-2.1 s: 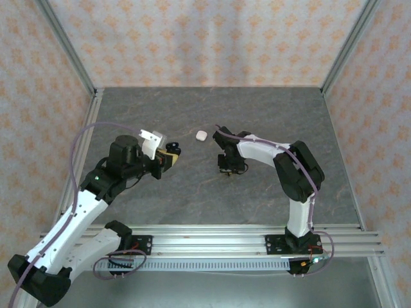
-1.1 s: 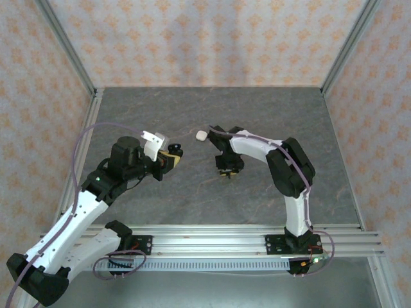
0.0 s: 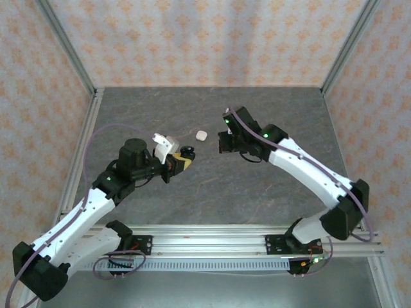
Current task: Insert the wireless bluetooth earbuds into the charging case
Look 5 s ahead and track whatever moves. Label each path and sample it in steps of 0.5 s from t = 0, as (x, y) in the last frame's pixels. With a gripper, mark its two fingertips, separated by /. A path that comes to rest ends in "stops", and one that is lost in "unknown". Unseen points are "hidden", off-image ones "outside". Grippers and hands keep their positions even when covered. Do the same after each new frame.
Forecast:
black charging case: (187, 153) (193, 154) (193, 153) (193, 152) (193, 152) (194, 151) (199, 148) (203, 143) (209, 136) stops
robot's left gripper: (187, 159)/(188, 160) (195, 159)/(196, 160) (196, 157)/(196, 158) (196, 155)/(197, 157) (196, 155)/(197, 157) (196, 155)/(197, 156) (198, 153)/(199, 155) (201, 146)/(202, 147) (208, 139)/(209, 140) stops
robot's right gripper: (223, 141)/(224, 141) (196, 143)/(197, 142) (193, 147)/(194, 147) (194, 149)/(195, 148) (191, 153)/(198, 147) (195, 138)/(206, 132) (228, 115)/(240, 116) (224, 125)/(232, 127) (220, 133)/(227, 135) (217, 132)/(225, 133) (217, 134)/(223, 134)

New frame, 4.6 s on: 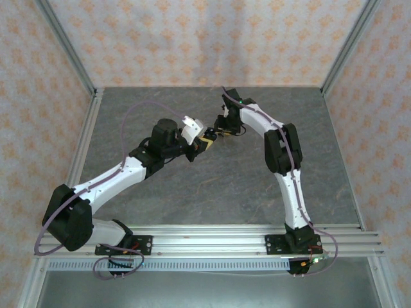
black charging case: (210, 135) (209, 133) (205, 137) (205, 143) (206, 149) (207, 153) stops
black earbud: (223, 135) (223, 136) (235, 152) (241, 161) (245, 169) (249, 175) stops
robot's left gripper: (208, 139)/(209, 140) (207, 138)/(209, 139) (203, 141)/(204, 142) (211, 154)/(212, 155) (210, 157)/(211, 159) (205, 159)/(206, 160) stops
robot's right gripper: (217, 131)/(224, 133) (217, 134)/(223, 134) (228, 147)/(231, 147) (247, 173)/(252, 175) (247, 161)/(255, 163) (245, 172)/(253, 171) (244, 172)/(252, 171) (245, 175)/(252, 174) stops

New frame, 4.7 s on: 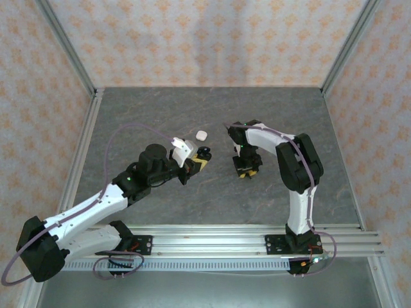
black charging case: (204, 153) (204, 153) (204, 153) (206, 147) (208, 141) (209, 136) (207, 135) stops
black earbud: (249, 176) (249, 176) (247, 173) (235, 158) (222, 144) (210, 132) (209, 133) stops
robot's left gripper: (203, 159)/(204, 160) (203, 159)/(204, 160) (203, 159)/(204, 160) (204, 155)/(205, 156) (208, 144)/(209, 145) (208, 141)/(210, 142) (208, 140)/(209, 141) stops
robot's right gripper: (244, 176)/(250, 175) (245, 177)/(249, 175) (245, 172)/(247, 171) (241, 144)/(242, 144) (226, 125)/(227, 125) (214, 127)/(215, 127) (213, 130)/(214, 130) stops

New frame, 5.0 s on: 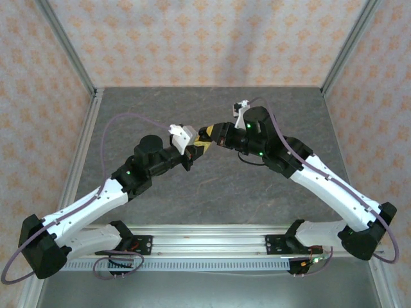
black charging case: (205, 135) (205, 133) (206, 135) (206, 135) (206, 135) (208, 137) (214, 142) (218, 145) (218, 147) (213, 149) (214, 154)
black earbud: (206, 133) (205, 133) (206, 134) (206, 135) (207, 135) (210, 138) (216, 144) (220, 147) (221, 148) hidden hidden
robot's left gripper: (205, 140)/(207, 141) (205, 139)/(207, 140) (205, 139)/(207, 140) (206, 141)/(207, 142) (206, 141)/(207, 142) (204, 139)/(206, 140) (214, 149)/(215, 151) (217, 149)/(218, 151) (217, 149)/(218, 150) (218, 149)/(218, 151) (205, 161)/(206, 162)
robot's right gripper: (210, 131)/(212, 131) (209, 132)/(210, 132) (208, 132)/(211, 133) (207, 133)/(212, 135) (209, 134)/(215, 136) (221, 125)/(229, 127) (224, 122)/(228, 124) (216, 133)/(218, 134) (219, 138)/(222, 140) (225, 140)/(228, 142) (245, 143)/(255, 145)

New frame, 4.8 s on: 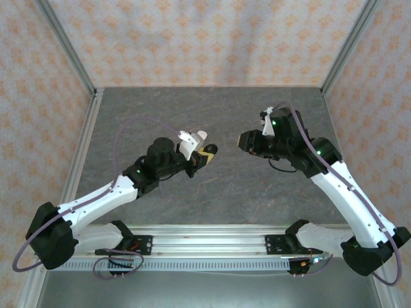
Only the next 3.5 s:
black charging case: (211, 150) (219, 161) (230, 168) (238, 162) stops
robot's left gripper: (209, 152)/(210, 154) (203, 174)/(204, 175) (229, 170)/(230, 171) (234, 158)/(242, 163) (219, 132)/(234, 144) (142, 126)/(165, 129) (123, 148)/(146, 147) (124, 146)/(146, 145)
robot's right gripper: (239, 141)/(246, 143) (251, 147)/(267, 151) (256, 154)/(277, 160) (266, 155)/(289, 163) (286, 142)/(309, 152) (288, 145)/(311, 153) (289, 143)/(311, 152) (285, 140)/(306, 148)

